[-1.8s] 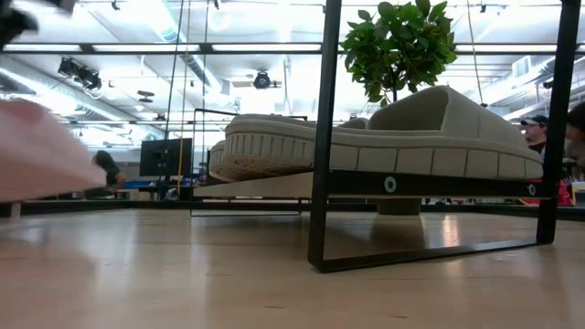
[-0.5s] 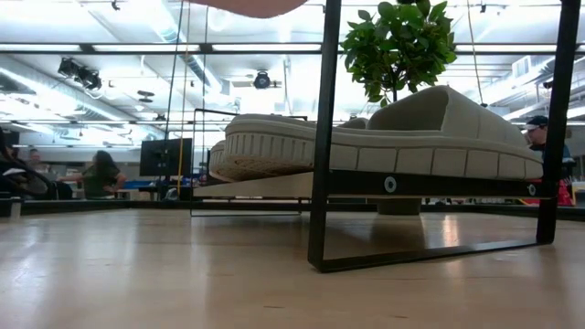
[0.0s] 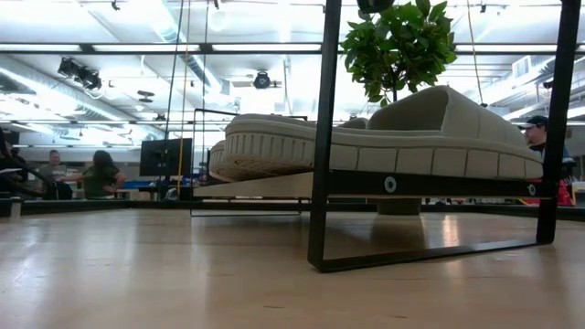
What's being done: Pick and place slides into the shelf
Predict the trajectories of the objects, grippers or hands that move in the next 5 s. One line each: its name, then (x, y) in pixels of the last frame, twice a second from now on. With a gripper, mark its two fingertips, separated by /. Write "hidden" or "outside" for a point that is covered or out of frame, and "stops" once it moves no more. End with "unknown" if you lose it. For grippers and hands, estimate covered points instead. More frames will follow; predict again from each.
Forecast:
pink slide sandal: hidden hidden hidden (264, 0) hidden (279, 44) (295, 46) (319, 38) (316, 52) (299, 70) (285, 89)
robot's right gripper: outside outside outside outside outside outside (348, 9)/(350, 12) outside (394, 46)/(396, 50) (368, 66)/(370, 70) (353, 80)/(355, 83)

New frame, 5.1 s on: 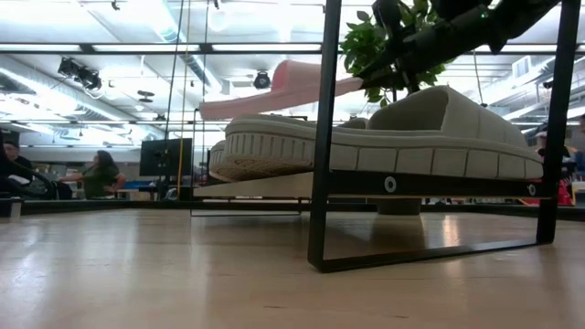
pink slide sandal: (282, 93) (282, 112) (282, 131) (278, 132) (273, 139) (267, 148) (270, 155) (272, 162) stops
robot's right gripper: (349, 80)/(350, 84) (348, 96)/(349, 99) (346, 111)/(347, 114) (342, 105)/(343, 108) (334, 113)/(335, 116) (331, 126)/(333, 129) (337, 135)/(339, 138) (335, 132)/(341, 141) (334, 132)/(343, 143) (337, 136)/(345, 145) (338, 136)/(343, 143)

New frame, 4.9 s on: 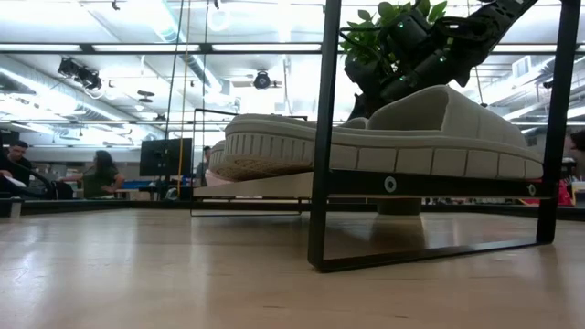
robot's right gripper: (337, 136)/(343, 143) (338, 137)/(345, 145) (343, 144)/(353, 154) (343, 144)/(355, 155) (334, 126)/(346, 135) (327, 123)/(339, 134) (316, 130)/(329, 144) (309, 136)/(318, 148) (311, 147)/(317, 153) (311, 147)/(312, 148) (301, 121)/(301, 121)

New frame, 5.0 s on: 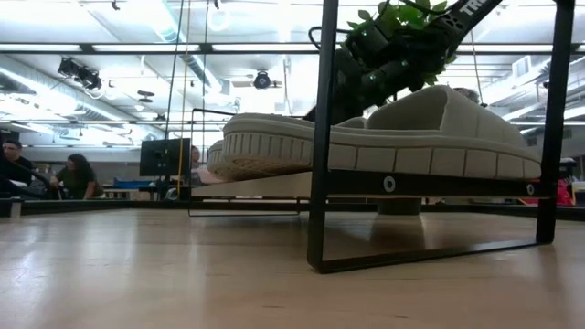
robot's right gripper: (301, 121)/(301, 121) (310, 127)/(310, 128) (308, 125)/(308, 125) (308, 148)/(308, 150) (312, 143)/(316, 154) (304, 124)/(308, 129) (307, 128)/(308, 128) (291, 141)/(291, 141) (287, 141)/(287, 141) (301, 86)/(301, 86) (364, 34)/(364, 34)

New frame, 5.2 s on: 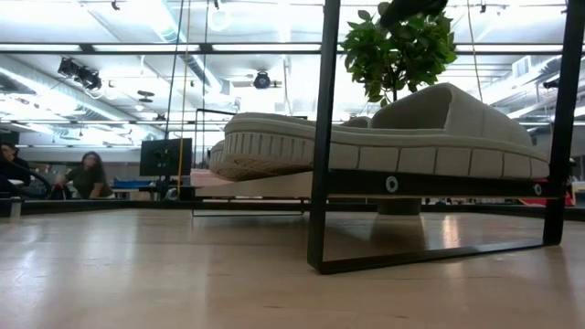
robot's left gripper: outside outside outside (347, 6)/(347, 6) (259, 23)/(259, 22) (208, 43)/(208, 43) (178, 33)/(178, 33) (176, 48)/(176, 48) (157, 10)/(157, 10) (149, 33)/(149, 33) (149, 75)/(149, 75)
robot's right gripper: (383, 24)/(383, 24) (426, 10)/(426, 10) outside (462, 23)/(462, 23) (461, 27)/(461, 27) (461, 27)/(461, 27) (456, 32)/(456, 32) stops

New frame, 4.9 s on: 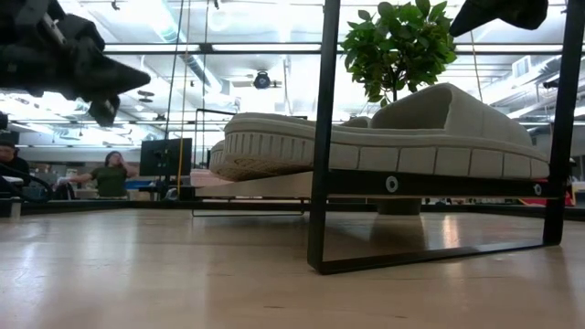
robot's right gripper: (453, 34)/(453, 34) (438, 38)/(438, 38) (414, 51)/(414, 51) (462, 15)/(462, 15) outside (501, 40)/(501, 40) (493, 62)/(492, 62) stops

